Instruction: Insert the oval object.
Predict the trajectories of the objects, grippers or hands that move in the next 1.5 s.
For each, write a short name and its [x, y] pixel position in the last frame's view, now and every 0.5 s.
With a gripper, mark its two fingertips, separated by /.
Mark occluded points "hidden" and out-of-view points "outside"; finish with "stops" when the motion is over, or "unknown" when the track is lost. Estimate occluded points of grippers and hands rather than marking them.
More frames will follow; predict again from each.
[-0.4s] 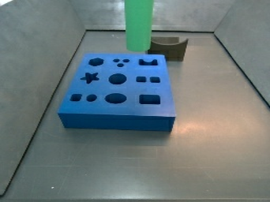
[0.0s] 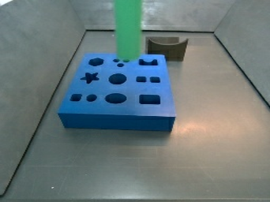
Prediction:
green oval peg: [128, 19] [117, 54] [113, 62] [110, 66]
robot gripper: outside [97, 49]/[130, 50] [96, 50]/[127, 52] [94, 58]/[125, 60]

